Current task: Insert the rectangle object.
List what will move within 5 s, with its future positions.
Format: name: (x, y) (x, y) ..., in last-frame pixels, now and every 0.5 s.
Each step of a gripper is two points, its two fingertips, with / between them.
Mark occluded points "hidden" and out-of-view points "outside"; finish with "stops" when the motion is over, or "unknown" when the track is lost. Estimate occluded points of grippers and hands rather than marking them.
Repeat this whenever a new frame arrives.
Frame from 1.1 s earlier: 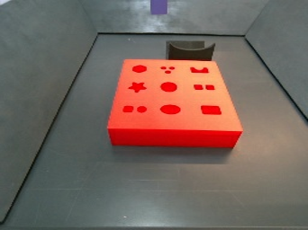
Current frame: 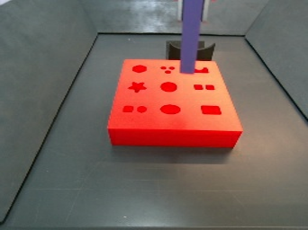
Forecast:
purple rectangular peg: (191, 32) (203, 55) (212, 65) (220, 66) (218, 70) (219, 75) (222, 78) (222, 81) (219, 84) (216, 89) (213, 97)
gripper: (206, 18)/(176, 18) (218, 43)/(191, 41) (226, 57)/(202, 51) (236, 59)/(215, 51) (227, 70)/(213, 58) (223, 74)/(216, 62) (226, 78)/(222, 65) (224, 80)/(220, 67) (223, 84)/(220, 72) (221, 87)/(216, 74) (216, 104)/(212, 91)

